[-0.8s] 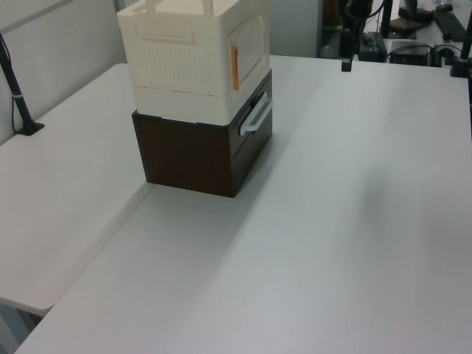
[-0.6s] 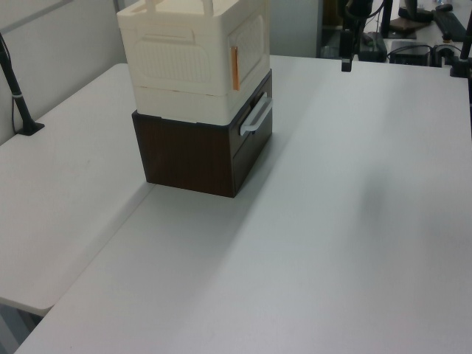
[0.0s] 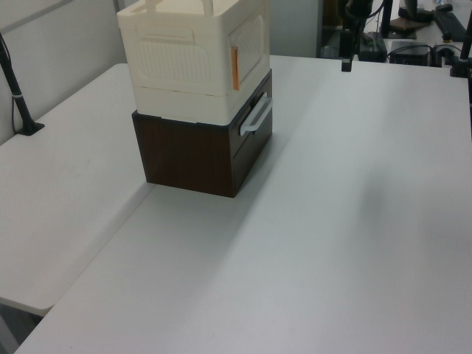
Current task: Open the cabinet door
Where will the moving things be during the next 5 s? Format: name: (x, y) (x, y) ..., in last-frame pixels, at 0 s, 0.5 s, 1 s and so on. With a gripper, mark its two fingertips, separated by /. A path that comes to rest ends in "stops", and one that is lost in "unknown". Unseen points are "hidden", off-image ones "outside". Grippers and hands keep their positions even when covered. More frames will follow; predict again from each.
cream cabinet door with orange handle: (248, 50) (248, 50) (248, 50) (248, 50) (248, 50) (248, 50) (248, 50) (249, 51) (264, 51) (282, 50) (294, 47)
gripper: (354, 56)/(346, 72) (335, 59)/(327, 73) (287, 50)/(277, 63) (259, 46)/(246, 59) (248, 53)/(236, 66) (242, 55)/(232, 68) (238, 61)/(233, 67) (238, 63)/(235, 66) (268, 68)/(265, 73) (324, 71)/(314, 93) (356, 29)/(350, 49)

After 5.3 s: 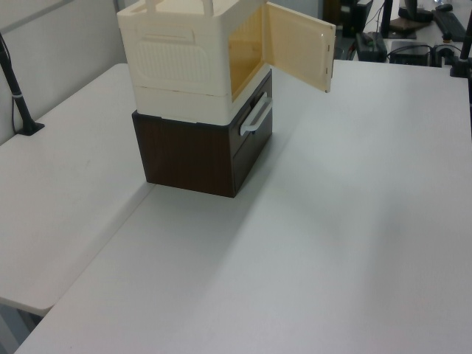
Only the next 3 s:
cream cabinet door with orange handle: (299, 46) (303, 44) (308, 40) (316, 31) stops
gripper: (351, 6)/(343, 22) (321, 6)/(311, 20) (317, 30)/(306, 44) (325, 36)/(315, 50) (332, 61)/(326, 77) (337, 60)/(330, 76) (340, 61)/(331, 77)

